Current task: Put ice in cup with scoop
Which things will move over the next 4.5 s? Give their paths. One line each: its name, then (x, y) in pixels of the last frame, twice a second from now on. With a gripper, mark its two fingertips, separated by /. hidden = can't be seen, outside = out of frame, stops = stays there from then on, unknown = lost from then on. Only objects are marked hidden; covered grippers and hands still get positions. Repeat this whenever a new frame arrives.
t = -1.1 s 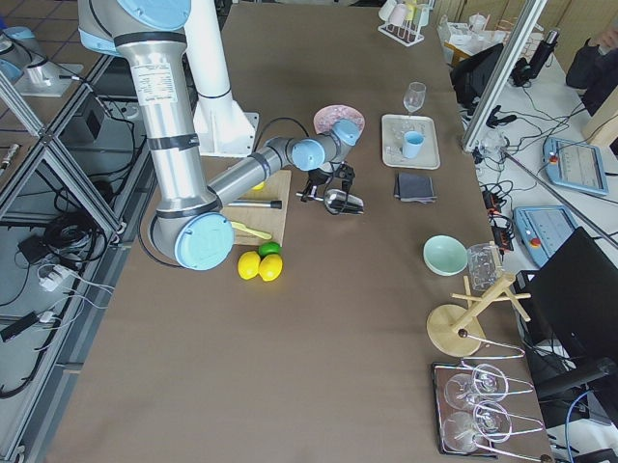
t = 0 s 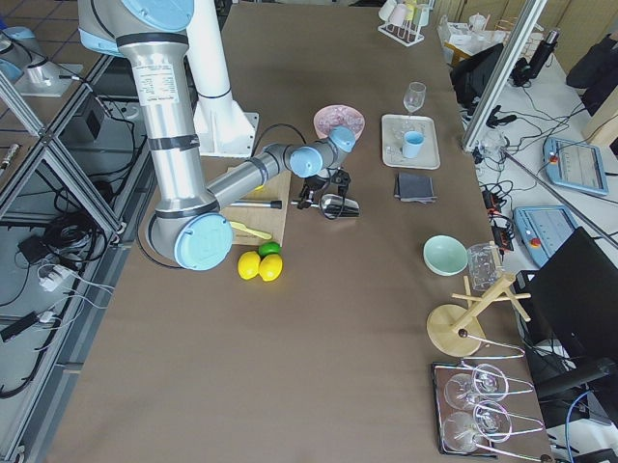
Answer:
robot's right gripper: (300, 199)/(299, 207) (303, 190)/(300, 209) (315, 188)/(312, 208) (326, 213)/(325, 236) (329, 263)/(330, 292) (325, 297)/(325, 331) (327, 302)/(326, 336) (326, 307)/(324, 342) stops

